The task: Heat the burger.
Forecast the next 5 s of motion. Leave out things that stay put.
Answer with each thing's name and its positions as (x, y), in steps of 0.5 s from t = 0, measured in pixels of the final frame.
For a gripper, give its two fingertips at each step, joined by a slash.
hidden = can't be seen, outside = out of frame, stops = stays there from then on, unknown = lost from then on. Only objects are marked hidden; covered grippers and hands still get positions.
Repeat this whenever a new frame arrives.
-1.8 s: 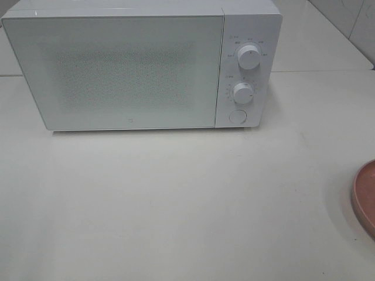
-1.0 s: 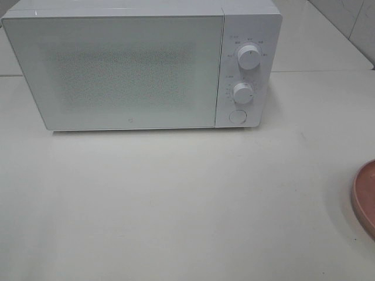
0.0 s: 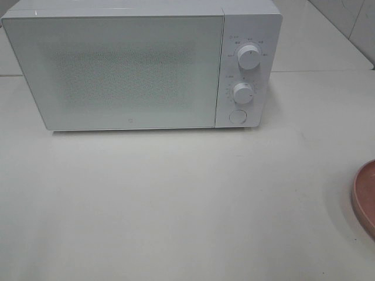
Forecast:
black robot gripper: outside outside outside outside (305, 94)/(308, 88) (275, 104)/(279, 100) (276, 107)/(280, 103) (265, 105)/(269, 102) (250, 107)/(254, 104) (248, 107)/(252, 107) (255, 113)/(256, 116)

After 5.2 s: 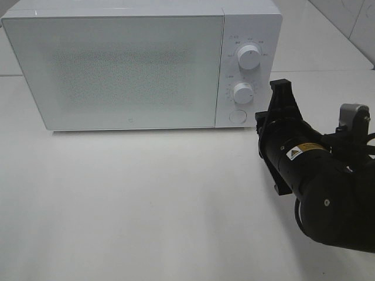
white microwave door: (121, 74) (121, 74) (121, 74) (121, 74) (121, 74) (121, 74) (121, 74) (119, 79) (117, 88) (92, 110) (54, 138)
black robot gripper: (258, 115)/(258, 119) (253, 132)/(253, 136) (244, 136)/(244, 140) (248, 121)/(249, 125) (240, 116)/(240, 120) (238, 115)/(238, 119) (238, 114)/(238, 118) (237, 114)/(238, 118) (236, 114)/(237, 117) stops

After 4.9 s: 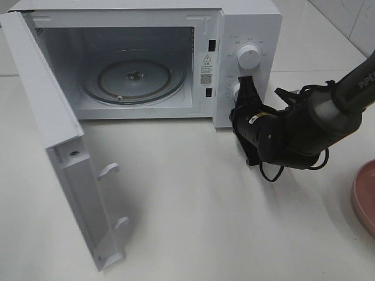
white microwave door: (60, 136) (30, 149) stops
black robot gripper: (234, 113)/(234, 117) (237, 108)/(238, 112) (240, 130)/(241, 133) (252, 157)/(255, 160) (291, 195)/(297, 196) (327, 211)/(343, 207) (349, 215)/(372, 208) (346, 214)/(374, 204) (336, 228)/(374, 215) (347, 228)/(369, 219) (357, 226)/(365, 220)

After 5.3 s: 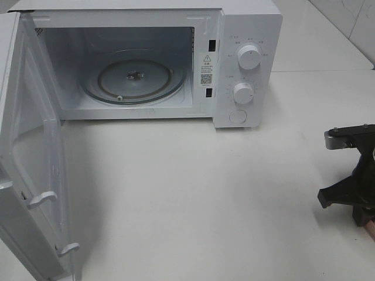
pink plate: (374, 204) hidden hidden hidden (374, 173) (372, 175) (365, 175) (345, 167) (319, 153) (285, 148) (252, 149)
burger: hidden hidden hidden hidden hidden (374, 153) (371, 152) (350, 142) (317, 126) (274, 122) (236, 125)
black robot gripper: (358, 225)/(366, 219) (363, 223)/(370, 217) (369, 221)/(374, 215) (368, 210)/(373, 203) (366, 196)/(371, 189) (347, 208)/(352, 200) (337, 214)/(341, 205) (326, 209)/(329, 200) (310, 198)/(312, 189) (291, 195)/(292, 185) (273, 194)/(273, 184)

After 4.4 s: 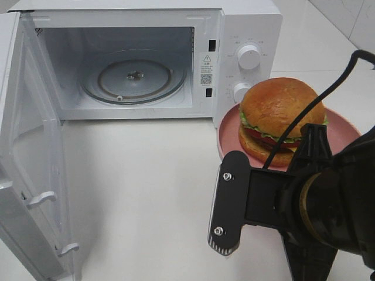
pink plate: (291, 148) (258, 149) (225, 150) (228, 148) (220, 150) (200, 140) (180, 124) (159, 109) (145, 100) (138, 94) (132, 88)
burger: (282, 122) (244, 124) (206, 127) (206, 127) (199, 129) (187, 114) (168, 100) (148, 86) (135, 80) (127, 75) (121, 69)
black robot gripper: (295, 195)/(296, 186) (277, 194)/(276, 185) (259, 193)/(257, 183) (264, 181)/(261, 173) (260, 177)/(257, 169) (243, 162)/(241, 153) (218, 144)/(216, 136) (194, 126)/(191, 119) (176, 117)/(174, 110) (165, 109)/(163, 102) (153, 101)/(151, 95)

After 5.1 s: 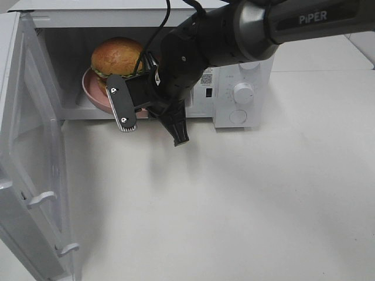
pink plate: (131, 87) (131, 84) (130, 81) (129, 78) stops
burger: (120, 68) (119, 66) (118, 63) (118, 61) stops
black robot gripper: (150, 99)/(148, 93) (146, 96)/(145, 89) (143, 93)/(141, 86) (139, 90)/(138, 83) (139, 108)/(136, 66) (145, 115)/(141, 64) (155, 131)/(151, 67) (171, 139)/(173, 68) (187, 138)/(199, 65) (225, 136)/(251, 70) (303, 151)/(329, 94)

